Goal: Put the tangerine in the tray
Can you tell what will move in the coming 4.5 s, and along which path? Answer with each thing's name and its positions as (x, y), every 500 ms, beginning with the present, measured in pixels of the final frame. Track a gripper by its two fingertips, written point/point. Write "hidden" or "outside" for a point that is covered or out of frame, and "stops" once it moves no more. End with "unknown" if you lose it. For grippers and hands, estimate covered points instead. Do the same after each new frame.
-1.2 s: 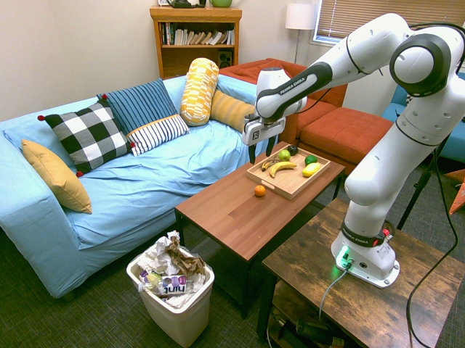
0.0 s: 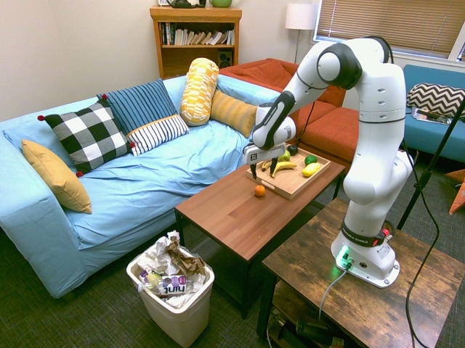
orange tangerine: (260, 191) (260, 191) (260, 191) (262, 187) (268, 174) (277, 168) (288, 174) stops
robot gripper: (255, 179)/(272, 174) (253, 190)/(269, 186) (254, 195)/(267, 191) (257, 190)/(268, 186) (263, 176)/(273, 173) (273, 170)/(283, 167) (284, 176)/(293, 173) (284, 176)/(295, 174) (283, 170)/(297, 168) (283, 165)/(298, 163)

